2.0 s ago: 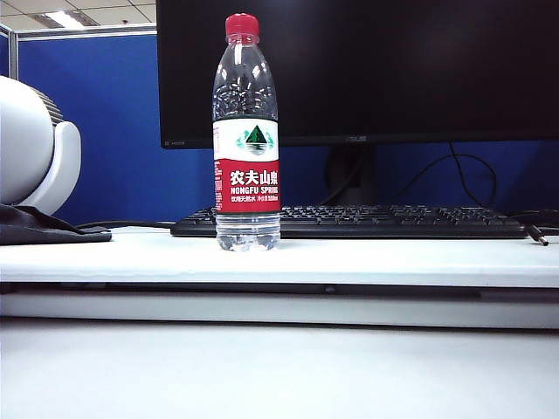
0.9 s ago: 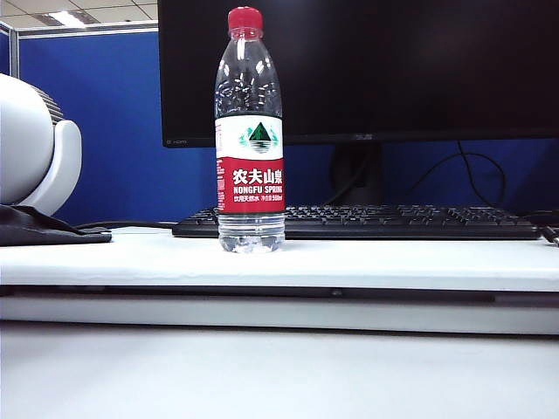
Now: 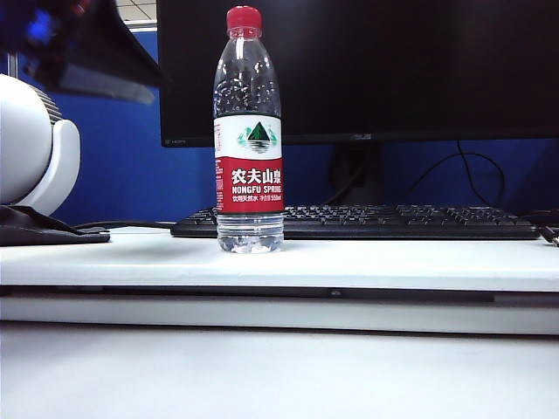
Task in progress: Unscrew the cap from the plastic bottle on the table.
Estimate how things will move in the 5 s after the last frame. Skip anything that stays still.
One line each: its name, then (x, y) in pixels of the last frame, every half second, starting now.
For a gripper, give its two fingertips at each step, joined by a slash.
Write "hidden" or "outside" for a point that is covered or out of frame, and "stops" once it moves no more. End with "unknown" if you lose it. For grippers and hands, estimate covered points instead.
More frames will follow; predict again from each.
clear plastic water bottle: (248, 140) (248, 140) (249, 139) (253, 138) (270, 135) (271, 135) (273, 134) (273, 134) (282, 134) (288, 134) (289, 134)
red bottle cap: (245, 19) (245, 19) (246, 19) (249, 17) (266, 10) (267, 9) (269, 5) (272, 4) (280, 2) (284, 2) (285, 2)
left gripper: (171, 83)/(152, 97) (204, 88)/(181, 115) (237, 114)/(211, 136) (270, 136)/(245, 157) (297, 137)/(272, 158) (301, 151)/(280, 162) (301, 153)/(283, 161) (302, 154)/(285, 161) (312, 153)/(294, 161) (318, 151)/(300, 161) (320, 151)/(301, 161)
right gripper: outside outside outside outside outside outside (345, 16)/(289, 2) (318, 36)/(257, 15) (297, 20)/(255, 6) (294, 18)/(261, 11) (292, 15)/(257, 6)

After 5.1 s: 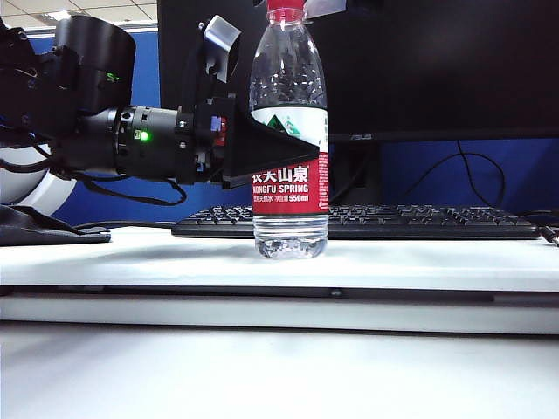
red bottle cap: (286, 2) (286, 2) (286, 2) (291, 3) (308, 0) (300, 0) (288, 0) stops
right gripper: (291, 14)/(255, 3) (289, 12)/(261, 6) (289, 10)/(260, 4) (290, 9)/(266, 5) (303, 3)/(289, 1) (298, 3)/(285, 0) (290, 10)/(284, 0) outside outside (320, 11)/(262, 0) (303, 11)/(262, 1)

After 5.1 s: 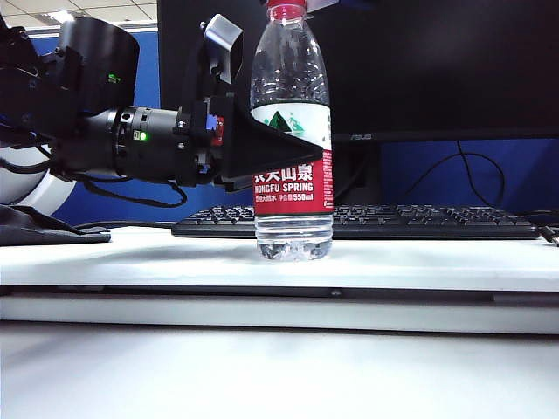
right gripper: (298, 11)/(262, 1) (289, 10)/(256, 3) (285, 10)/(256, 2) (283, 7)/(263, 0) (290, 3)/(273, 0) (300, 12)/(284, 1) (305, 7)/(276, 0) (306, 2)/(268, 0) (309, 5)/(264, 0) (311, 8)/(260, 0) (301, 8)/(259, 0)

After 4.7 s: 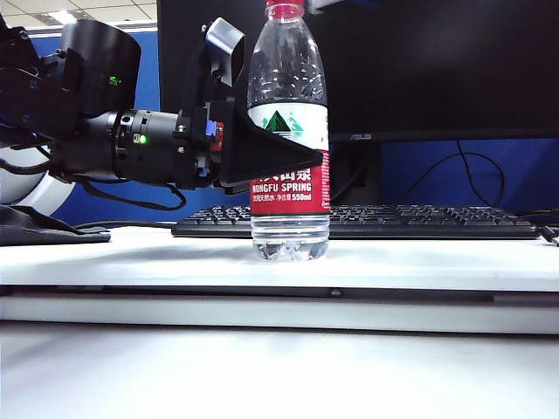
right gripper: (310, 10)/(259, 0) (298, 7)/(259, 0) (294, 3)/(263, 0) (289, 4)/(266, 0) (290, 3)/(273, 0) (297, 0)/(280, 0) (306, 0)/(284, 0) outside outside outside outside

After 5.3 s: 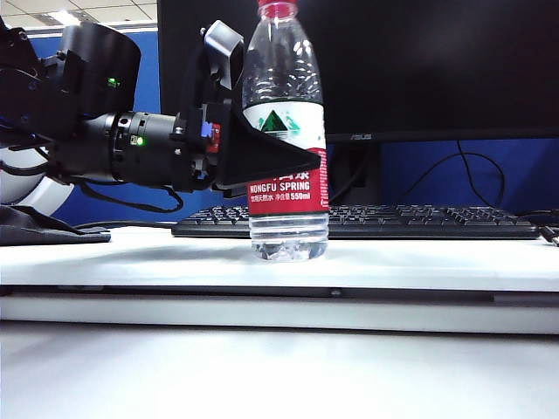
red bottle cap: (277, 0) (277, 0) (279, 0) (280, 0) (280, 0) (281, 0) (281, 0) (284, 0) (289, 0) hidden hidden
right gripper: outside outside (296, 7)/(258, 0) (295, 7)/(258, 0) (294, 6)/(259, 0) (294, 4)/(260, 0) (295, 4)/(261, 0) (294, 5)/(263, 0) (295, 1)/(270, 0) (291, 0)/(273, 0) outside

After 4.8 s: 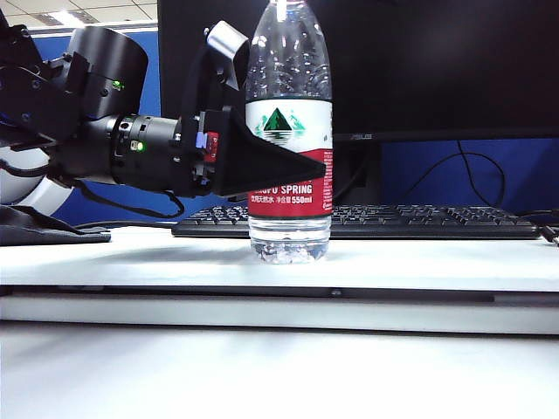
left gripper: (326, 169)/(306, 178) (327, 168)/(307, 178) (324, 171)/(304, 179) (321, 175)/(302, 182) (320, 176)/(300, 183) (318, 180)/(296, 185) (313, 208)/(286, 209) (313, 197)/(285, 200) (312, 152)/(285, 162) (305, 38)/(277, 67) outside

